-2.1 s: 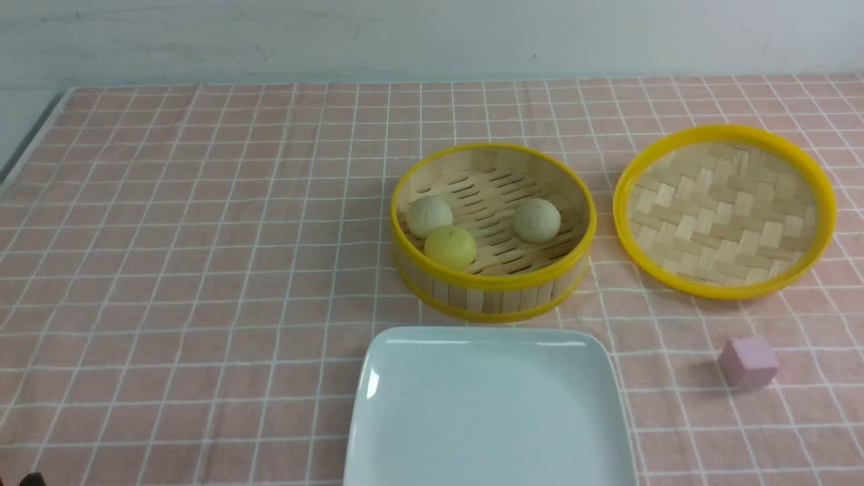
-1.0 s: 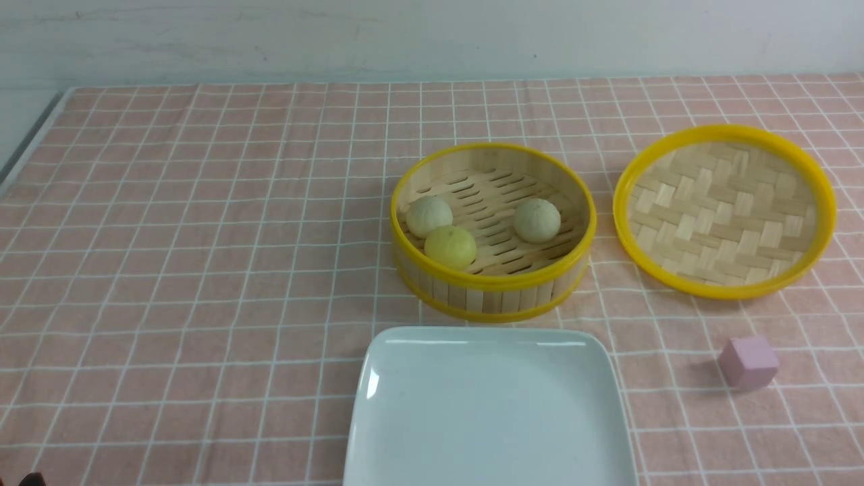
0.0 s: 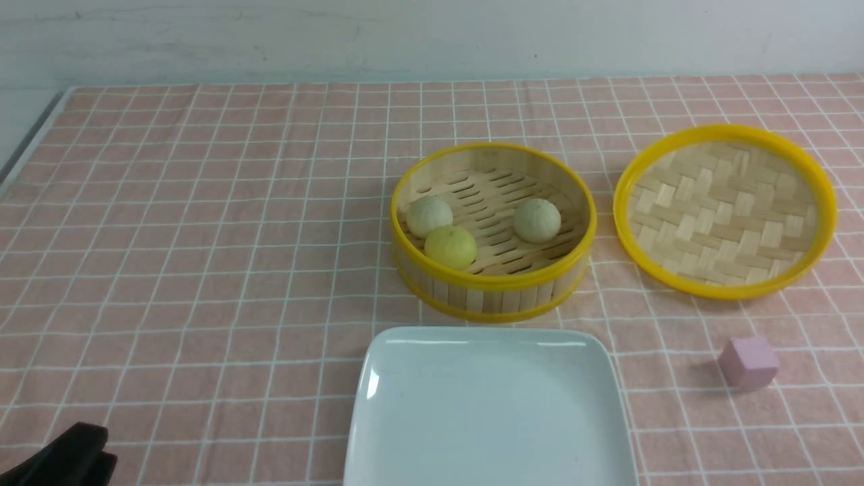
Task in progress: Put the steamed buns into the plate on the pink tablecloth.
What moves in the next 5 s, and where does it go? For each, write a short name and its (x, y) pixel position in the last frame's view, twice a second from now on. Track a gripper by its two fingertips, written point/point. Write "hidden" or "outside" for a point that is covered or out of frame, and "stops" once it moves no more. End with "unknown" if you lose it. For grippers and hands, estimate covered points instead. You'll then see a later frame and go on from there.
white steamed bun: (537, 220) (537, 220) (537, 220) (537, 220) (537, 220) (550, 221) (591, 239) (548, 394) (551, 401) (563, 400) (563, 400)
robot's left gripper: (100, 460)/(92, 436) (101, 440)/(109, 429) outside outside outside outside outside/(176, 485) outside/(176, 484) (158, 481)/(176, 476) outside/(178, 482) (186, 342)/(197, 337)
robot's right gripper: outside outside outside (574, 251)/(592, 248) (525, 202)/(560, 189) (534, 222)/(542, 219) (601, 217)/(604, 216) (529, 391)/(538, 387) (526, 403)/(563, 383) (588, 343)/(625, 316) outside

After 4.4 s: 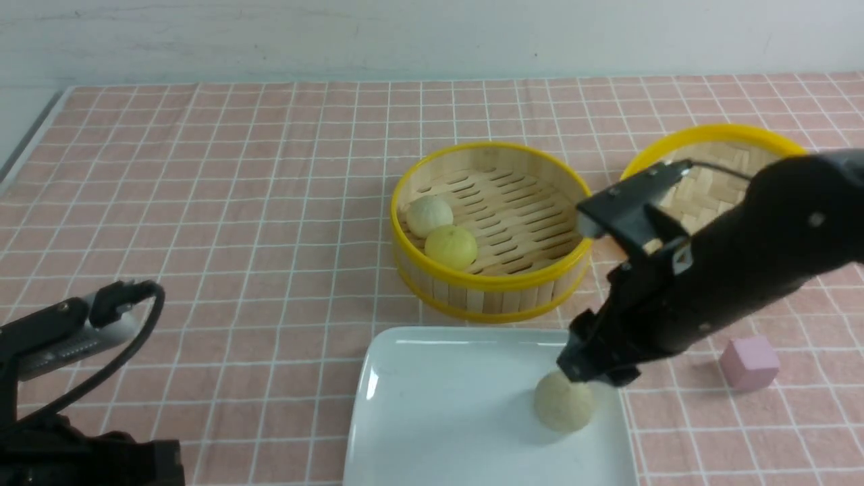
white steamed bun: (429, 216) (429, 216) (429, 216) (429, 216) (430, 217) (430, 218) (422, 186) (394, 106) (418, 341) (441, 398) (437, 394)
yellow steamed bun: (451, 248) (451, 248) (451, 248) (451, 248) (451, 248) (451, 248) (455, 248) (472, 245) (470, 244) hidden (467, 243)
robot's left gripper: (158, 483)/(177, 477) (172, 379)/(189, 371) (340, 206)/(342, 205) (459, 221)/(485, 222) (419, 183)/(455, 184) (416, 189)/(448, 193) (435, 207)/(439, 207) (353, 29)/(357, 29) (424, 328)/(427, 329) (438, 376)/(452, 377) (419, 324)/(466, 332)
robot's right gripper: (557, 374)/(593, 347) (857, 320)/outside outside outside outside outside outside outside stops

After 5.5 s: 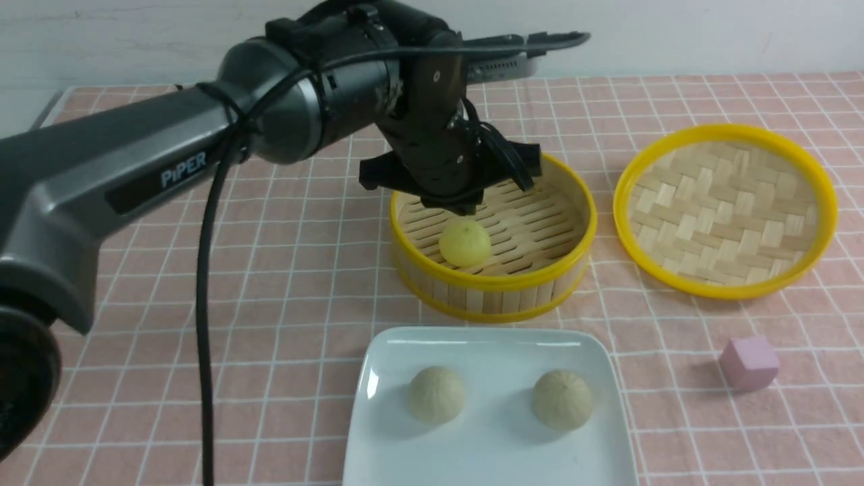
yellow steamed bun: (464, 243) (464, 244) (458, 182) (461, 277) (466, 416) (494, 462) (509, 449) stops
robot's left gripper: (470, 206)/(471, 206) (451, 215)/(488, 215) (456, 193)/(458, 193) (352, 120)/(356, 120) (446, 442)/(449, 443) (514, 418)/(524, 421) (472, 393)/(521, 407) (487, 341)/(489, 342) (482, 347)/(482, 347) (475, 354)/(475, 354) (472, 357)/(474, 358)

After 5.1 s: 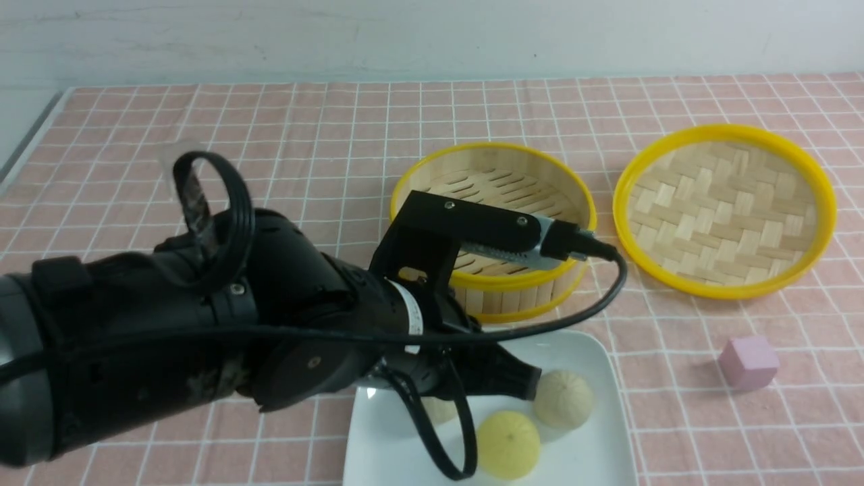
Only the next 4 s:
robot's left gripper: (471, 358)/(473, 359) (333, 268)/(336, 269) (76, 350)/(80, 351) (200, 411)/(205, 414) (155, 397)/(162, 400) (41, 466)/(50, 465) outside outside outside

